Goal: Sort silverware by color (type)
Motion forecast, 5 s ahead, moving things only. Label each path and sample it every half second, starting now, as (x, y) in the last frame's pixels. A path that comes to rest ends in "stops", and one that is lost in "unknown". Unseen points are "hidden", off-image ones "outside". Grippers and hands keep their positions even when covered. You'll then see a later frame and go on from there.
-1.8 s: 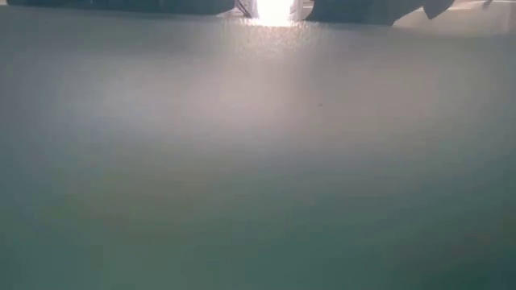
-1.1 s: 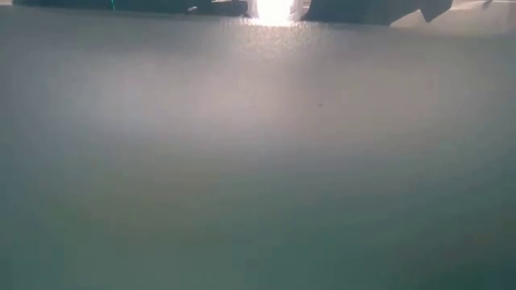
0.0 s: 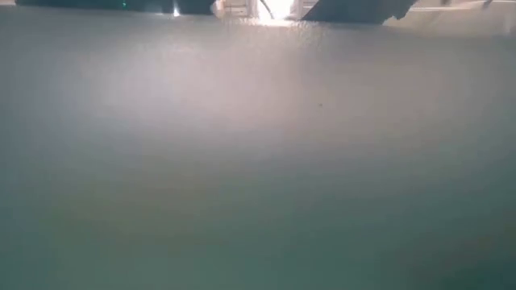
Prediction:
blurry dark green utensil: hidden hidden hidden (310, 261) (331, 251) stops

